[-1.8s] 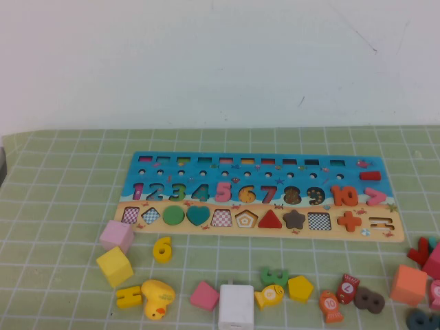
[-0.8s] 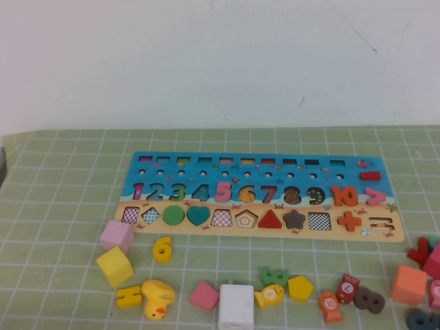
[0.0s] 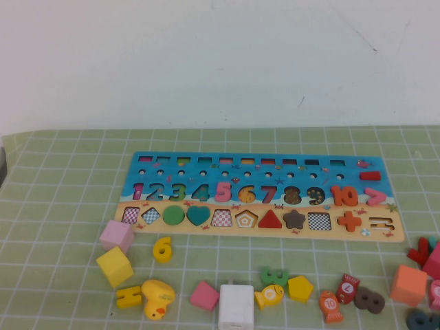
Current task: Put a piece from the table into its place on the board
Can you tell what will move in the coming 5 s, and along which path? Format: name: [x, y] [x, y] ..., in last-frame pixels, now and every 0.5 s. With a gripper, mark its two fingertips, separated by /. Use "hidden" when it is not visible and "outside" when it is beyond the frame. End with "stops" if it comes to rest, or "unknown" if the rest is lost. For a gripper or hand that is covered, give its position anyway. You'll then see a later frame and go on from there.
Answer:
yellow number 6 piece: [162, 250] [162, 250] [162, 250] [162, 250] [162, 250] [162, 250] [164, 250] [181, 240] [221, 214] [260, 188] [249, 181]
robot's left gripper: outside outside outside [78, 178]/[78, 178] [153, 206]/[153, 206] [161, 210]/[185, 213] [170, 225]/[195, 229] [175, 227]/[191, 229] [211, 174]/[227, 175] [265, 163]/[280, 165] [256, 158]/[270, 160]

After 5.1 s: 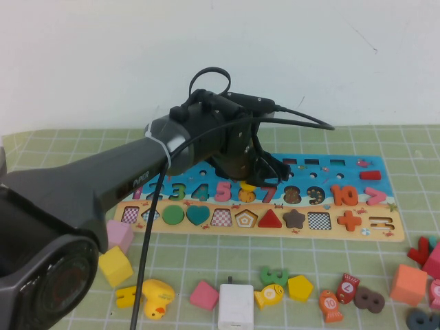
yellow number 6 piece: [248, 181] [247, 192] stops
robot's left gripper: [255, 158]/[269, 160] [253, 170]/[267, 171] [252, 172]/[267, 173] [251, 163]/[273, 166] [269, 166]/[281, 167] [275, 171]/[276, 171] [269, 168]/[271, 168] [272, 148]/[273, 148] outside outside [70, 177]/[72, 179]

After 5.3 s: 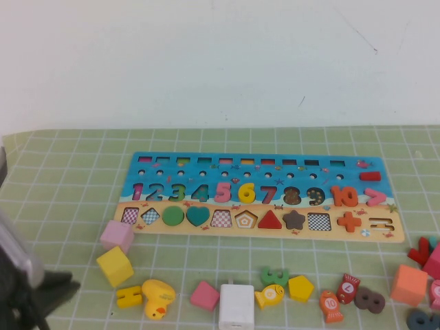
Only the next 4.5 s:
robot's left gripper: [81, 261]/[83, 263] outside [6, 312]/[9, 313] outside stops

